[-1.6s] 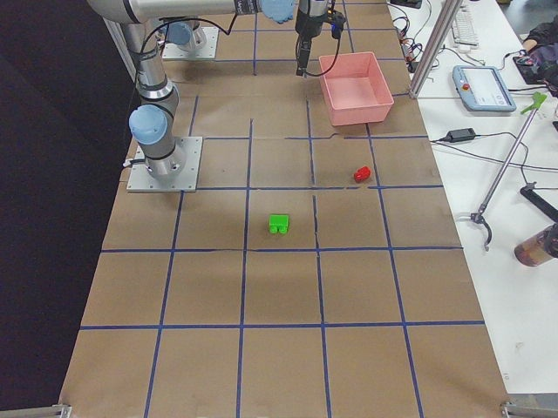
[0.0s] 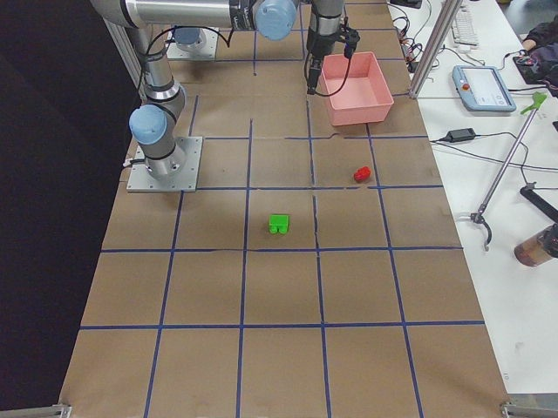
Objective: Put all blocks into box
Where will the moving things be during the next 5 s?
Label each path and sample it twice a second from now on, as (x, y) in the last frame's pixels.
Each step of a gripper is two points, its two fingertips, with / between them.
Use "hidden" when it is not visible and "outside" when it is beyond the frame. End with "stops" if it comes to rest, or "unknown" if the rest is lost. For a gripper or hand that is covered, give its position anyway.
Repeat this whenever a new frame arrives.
blue block: hidden hidden (282, 16) (282, 16) (282, 16) (282, 16) (282, 16) (282, 16) (292, 14) (301, 13) (318, 22)
robot's left gripper: outside outside outside (287, 5)/(296, 12) (283, 10)/(292, 17) (283, 9)/(293, 16) (283, 11)/(293, 17) (282, 13)/(290, 19) (285, 12)/(291, 16) (297, 9)/(305, 12) (318, 20)/(330, 20)
robot's right gripper: (315, 75)/(310, 93) (321, 121)/(318, 144) (306, 168)/(303, 195) (295, 183)/(291, 209) (289, 201)/(286, 225) (285, 208)/(282, 231) (282, 212)/(279, 235) (277, 213)/(273, 236) (276, 214)/(272, 235) (276, 219)/(274, 234) (278, 220)/(276, 235)

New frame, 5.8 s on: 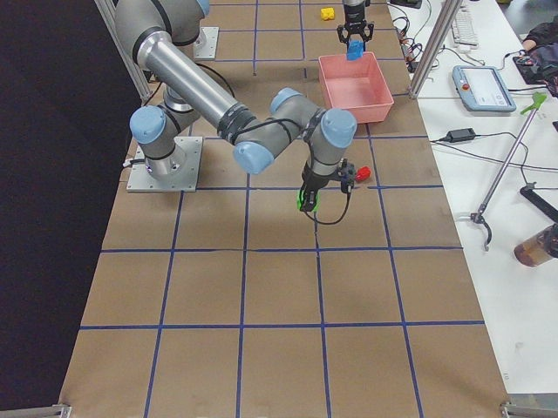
green block: (308, 200) (326, 164) (344, 127) (362, 95) (361, 80) (358, 98) (357, 103) stops
blue block: (355, 50) (346, 70) (340, 85) (340, 85) (340, 85) (340, 85) hidden hidden hidden hidden hidden
robot's left gripper: (351, 50)/(365, 49) (346, 53)/(367, 52) (337, 28)/(352, 34) (322, 3)/(328, 14) outside/(321, 10) outside/(325, 10) (326, 4)/(329, 13) (327, 6)/(330, 15) stops
robot's right gripper: (305, 194)/(303, 210) (326, 153)/(324, 168) (342, 123)/(341, 136) (360, 89)/(361, 100) (358, 76)/(358, 87) (358, 78)/(358, 92) (361, 72)/(361, 88) (372, 88)/(374, 106) (376, 121)/(385, 142) (370, 144)/(381, 165) (360, 162)/(372, 181)

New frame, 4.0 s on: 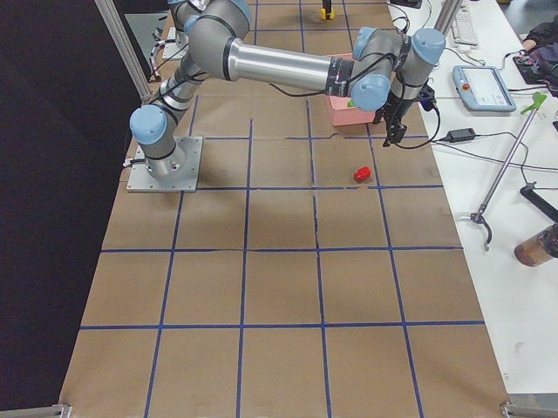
red block: (362, 174) (362, 174) (362, 174) (362, 174) (362, 174) (362, 174) (364, 169) (371, 155) (377, 141) (377, 121) (371, 101)
yellow block: (327, 13) (327, 13) (327, 13) (327, 13) (332, 18) (337, 24) (341, 28) hidden hidden hidden (365, 95)
robot's left gripper: (326, 9)/(329, 18) (327, 9)/(330, 17) (327, 10)/(330, 18) (327, 12)/(330, 18) (328, 8)/(332, 13) (336, 15)/(344, 18) (343, 40)/(355, 40) (356, 58)/(369, 55) (356, 67)/(373, 64) (348, 52)/(365, 53) (338, 19)/(347, 28)
robot's right gripper: (376, 123)/(385, 144) (369, 146)/(381, 167) (359, 163)/(371, 182) (353, 165)/(364, 183) (356, 167)/(365, 183) (358, 171)/(364, 181) (360, 171)/(365, 178) (374, 158)/(379, 165) (378, 138)/(381, 146) (376, 123)/(378, 131) (369, 96)/(369, 102)

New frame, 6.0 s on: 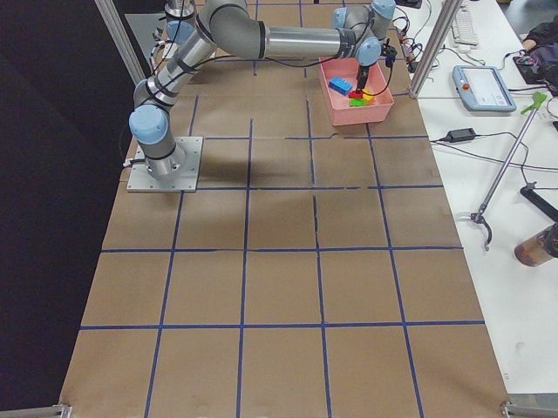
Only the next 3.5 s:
robot's left gripper: outside/(317, 4) outside outside outside stops
robot's right gripper: (359, 80)/(358, 93) (361, 78)/(360, 92) (362, 86)/(362, 103) (329, 75)/(328, 92) (308, 61)/(305, 77) (302, 59)/(300, 76) stops

